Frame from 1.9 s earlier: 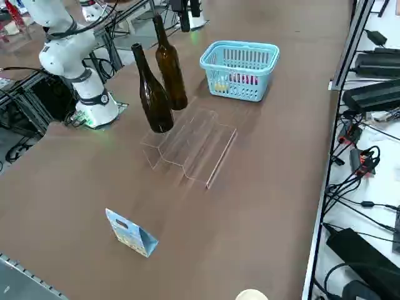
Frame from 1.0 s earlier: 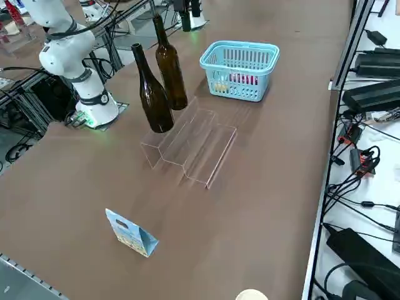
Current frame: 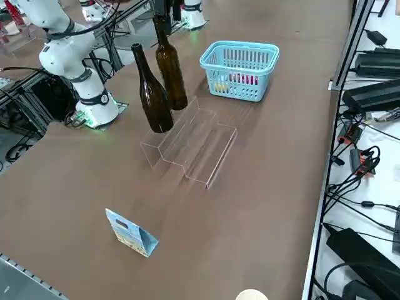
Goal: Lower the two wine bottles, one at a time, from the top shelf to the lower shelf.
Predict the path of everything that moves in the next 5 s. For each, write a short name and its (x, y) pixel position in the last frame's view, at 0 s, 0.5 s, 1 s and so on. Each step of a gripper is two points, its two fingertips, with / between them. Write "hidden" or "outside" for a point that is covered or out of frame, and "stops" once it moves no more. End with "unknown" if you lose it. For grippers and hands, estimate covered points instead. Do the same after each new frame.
straight-shouldered brown wine bottle: (170, 67) (170, 67) (170, 67) (170, 67) (170, 67) (170, 67) (170, 67) (182, 67) (194, 66) (203, 76) (213, 86)
gripper: (168, 33)/(178, 21) (162, 36)/(172, 24) (157, 37)/(167, 26) (155, 37)/(165, 27) (154, 38)/(163, 28) (154, 38)/(162, 29) (156, 37)/(161, 32) (160, 35)/(165, 30) (178, 32)/(181, 26) (192, 46)/(194, 41) (200, 55)/(201, 49)

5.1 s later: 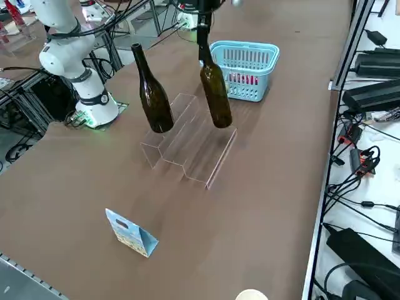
straight-shouldered brown wine bottle: (215, 89) (216, 96) (217, 101) stops
gripper: (202, 59)/(203, 53) (206, 68)/(208, 62) (207, 75)/(208, 69) (208, 79)/(209, 73) (209, 80)/(210, 71) (211, 75)/(212, 61) (199, 47)/(201, 33) (162, 30)/(170, 17) (144, 38)/(154, 24) (140, 51)/(150, 36) (137, 59)/(147, 44)

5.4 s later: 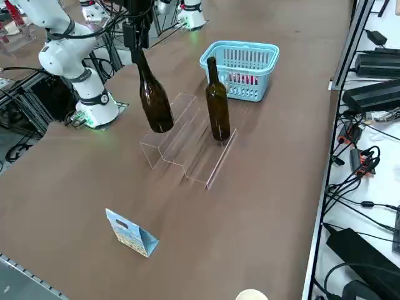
slope-shouldered dark wine bottle: (153, 94) (153, 94) (153, 94) (153, 94) (153, 94) (165, 97) (182, 101) (198, 105) (200, 115) (201, 124) (202, 134)
gripper: (136, 62)/(145, 47) (135, 64)/(143, 51) (135, 66)/(142, 54) (135, 65)/(139, 58) (135, 65)/(139, 58) (139, 63)/(143, 57) (156, 58)/(159, 52) (182, 71)/(182, 64) (194, 88)/(192, 81) (195, 104)/(193, 96) (194, 111)/(192, 102)

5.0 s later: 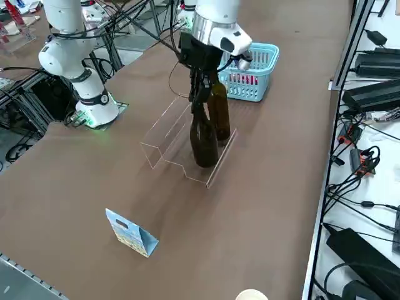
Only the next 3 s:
gripper: (194, 111)/(192, 102) (194, 116)/(193, 108) (195, 118)/(193, 109) (200, 113)/(196, 93) (209, 64)/(209, 49) (193, 12)/outside (180, 5)/outside

